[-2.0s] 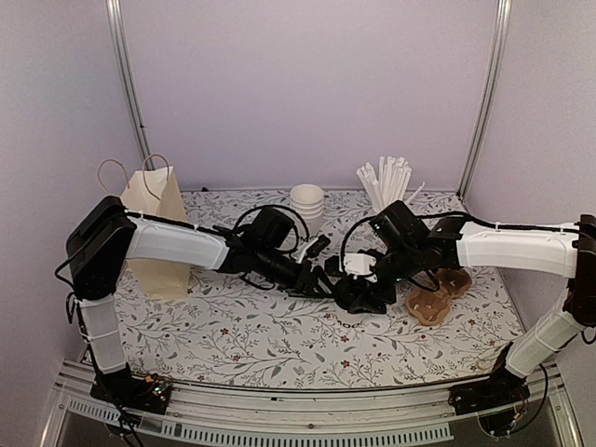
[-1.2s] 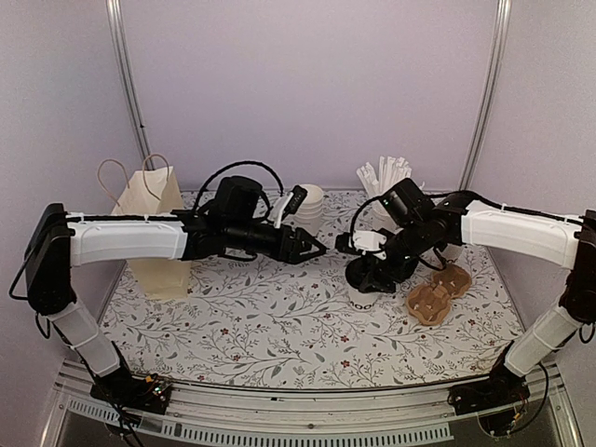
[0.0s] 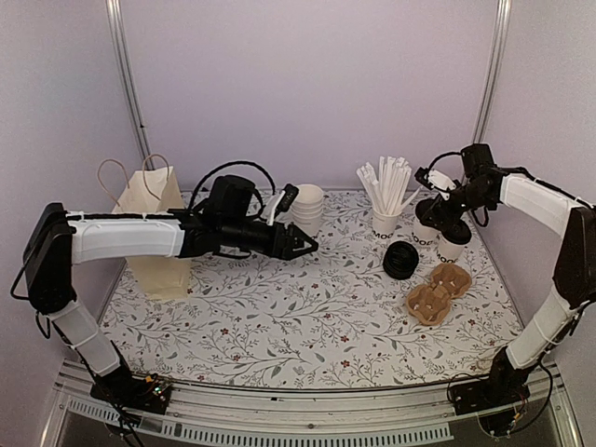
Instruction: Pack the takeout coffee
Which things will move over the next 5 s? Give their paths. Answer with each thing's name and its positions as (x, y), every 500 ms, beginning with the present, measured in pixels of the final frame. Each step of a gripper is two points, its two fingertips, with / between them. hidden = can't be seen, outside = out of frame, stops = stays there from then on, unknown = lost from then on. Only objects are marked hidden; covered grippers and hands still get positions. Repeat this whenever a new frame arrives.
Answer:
cream paper bag with handles: (155, 233) (155, 233) (155, 233) (155, 233) (155, 233) (155, 233) (170, 229) (216, 236) (268, 264) (288, 261) (289, 262)
robot's left gripper: (302, 244)/(316, 246) (297, 244)/(311, 247) (284, 227)/(299, 232) (218, 150)/(241, 155) (98, 155)/(123, 150) (110, 203)/(125, 197) (137, 191)/(137, 191) (195, 190)/(195, 190) (261, 211)/(261, 211) (272, 201)/(282, 211) (233, 161)/(249, 189)
robot's right gripper: (422, 221)/(436, 201) (417, 230)/(432, 211) (418, 224)/(435, 203) (423, 219)/(440, 195) (413, 243)/(421, 223) (402, 254)/(406, 233) (403, 253)/(408, 233) (413, 253)/(425, 230) (431, 277)/(439, 253) (452, 277)/(455, 268) (456, 293)/(458, 284)

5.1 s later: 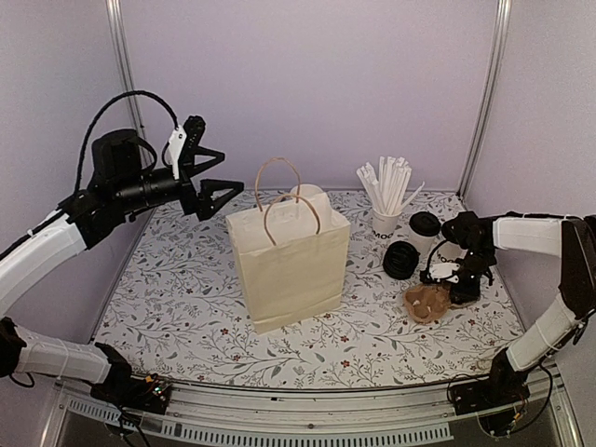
brown pulp cup carrier: (441, 300) (440, 302) (440, 302) (441, 302) (441, 302) (441, 302) (438, 282) (428, 239) (400, 198) (359, 174) (333, 174)
robot's left gripper: (223, 157)/(242, 185) (222, 152)/(241, 176) (224, 154)/(241, 177) (226, 156)/(241, 179) (226, 156)/(241, 180) (227, 157)/(242, 180) (225, 157)/(240, 179) (227, 163)/(243, 183) (227, 165)/(243, 183) (241, 179)/(252, 192) (266, 198)/(271, 207)
robot's right gripper: (455, 303)/(456, 293) (452, 302)/(453, 286) (441, 301)/(442, 283) (444, 309)/(444, 290) (444, 307)/(444, 292) (444, 307)/(444, 293) (445, 294)/(445, 283) (434, 254)/(434, 244) (413, 189)/(413, 179) (361, 184)/(360, 173) (339, 182)/(338, 171)

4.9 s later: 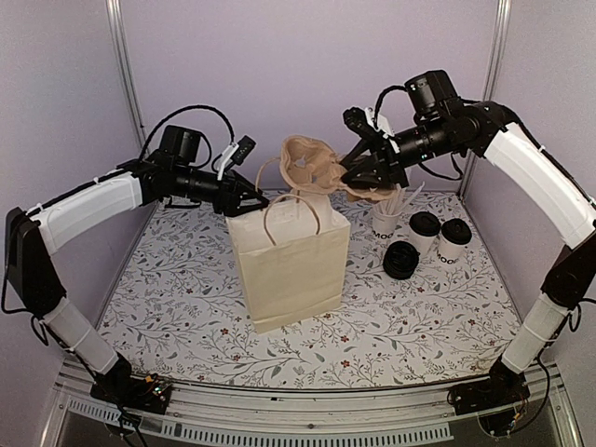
cream paper bag with handles: (290, 262) (294, 264) (309, 278) (309, 278) (309, 278) (309, 278) (309, 280) (310, 283) (310, 286) (314, 289) (319, 293)
brown pulp cup carrier: (335, 172) (324, 182) (304, 201) (298, 212) (293, 210) (292, 204) (294, 208) (299, 222) (308, 231) (315, 243) (321, 256)
robot's left gripper: (261, 195)/(268, 204) (281, 208)/(282, 210) (297, 215)/(297, 219) (271, 193)/(273, 207) (244, 176)/(249, 188) (222, 192)/(222, 214) (258, 223)/(260, 255) (226, 201)/(238, 233) (214, 196)/(229, 224) (204, 194)/(219, 218) (200, 193)/(214, 215)
robot's right gripper: (343, 180)/(341, 168) (330, 189)/(328, 177) (313, 209)/(309, 195) (306, 221)/(301, 208) (298, 222)/(294, 210) (298, 209)/(296, 197) (300, 212)/(299, 200) (306, 231)/(304, 220) (311, 232)/(311, 221) (322, 246)/(320, 234) (328, 259)/(324, 245)

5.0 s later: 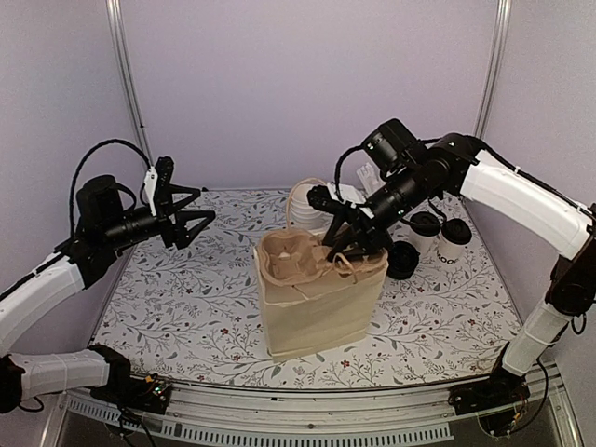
cream paper bag with handles: (319, 293) (321, 296) (323, 298) (325, 300) (328, 300) (333, 296) (332, 292) (327, 302) (329, 300) (354, 320) (366, 332)
brown pulp cup carrier: (321, 257) (322, 270) (324, 272) (324, 286) (324, 304) hidden hidden hidden hidden hidden hidden
robot's left gripper: (199, 193)/(214, 215) (200, 195)/(213, 215) (202, 195)/(214, 216) (202, 195)/(214, 216) (203, 196)/(214, 217) (204, 197)/(214, 217) (206, 200)/(216, 219) (245, 183)/(255, 203) (282, 215)/(294, 237) (295, 220)/(306, 236) (299, 222)/(308, 244)
robot's right gripper: (329, 260)/(325, 246) (330, 278)/(324, 265) (330, 279)/(325, 266) (335, 300)/(329, 287) (333, 305)/(329, 292) (332, 316)/(328, 301) (332, 319)/(324, 290) (323, 297)/(314, 260) (326, 269)/(316, 225) (339, 248)/(331, 198) (339, 248)/(332, 198)

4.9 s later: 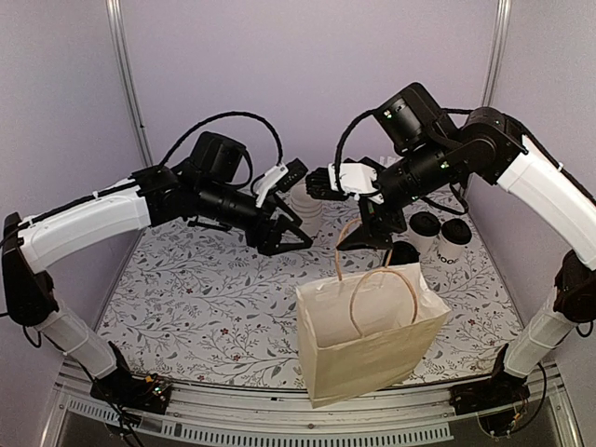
cream paper bag with handles: (366, 332) (366, 332) (366, 323) (329, 296) (321, 297) (322, 315) (329, 317) (325, 283) (330, 262) (326, 259) (321, 266)
brown pulp cup carrier: hidden hidden hidden hidden hidden (318, 314) (323, 308) (317, 281) hidden hidden hidden
robot's left gripper: (301, 225)/(311, 245) (324, 243)/(331, 270) (343, 264)/(345, 268) (295, 235)/(295, 235) (284, 239)/(284, 239) (303, 287)/(303, 288) (313, 317)/(313, 317) (298, 252)/(301, 258) (305, 225)/(305, 225) (296, 212)/(296, 212) (285, 208)/(297, 216)
robot's right gripper: (339, 248)/(332, 199) (347, 239)/(341, 191) (399, 200)/(402, 154) (407, 206)/(416, 171) (399, 206)/(409, 173) (397, 214)/(406, 182) (396, 216)/(404, 185) (401, 219)/(411, 187) (411, 218)/(423, 188) (412, 216)/(425, 188) (414, 218)/(427, 191)

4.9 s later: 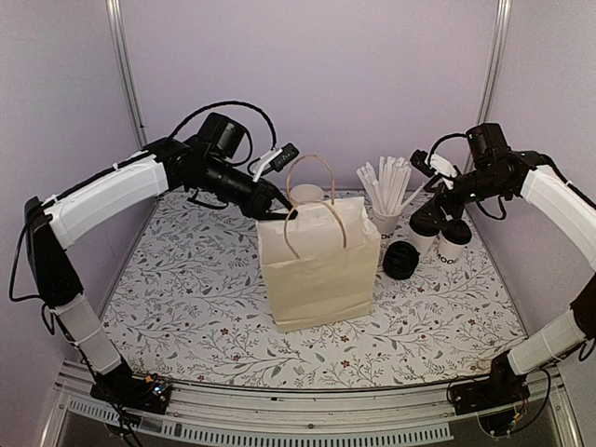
white coffee cup with black lid: (453, 241) (453, 241) (453, 241) (453, 241) (453, 241) (455, 241) (454, 244) (435, 264) (410, 285) (413, 301) (413, 301)
robot's left gripper: (293, 214)/(295, 215) (252, 162)/(277, 182) (222, 170)/(252, 185) (226, 168)/(254, 183) (226, 168)/(255, 183) (227, 168)/(255, 184) (227, 168)/(255, 184) (226, 168)/(254, 184) (224, 173)/(252, 188) stops
robot's right gripper: (414, 218)/(427, 190) (426, 204)/(443, 182) (447, 218)/(469, 200) (449, 231)/(471, 216) (447, 232)/(466, 220) (453, 232)/(469, 223) (453, 232)/(468, 224) (450, 239)/(462, 229) (416, 277)/(419, 257) (419, 302)/(418, 270) (420, 301)/(418, 268)

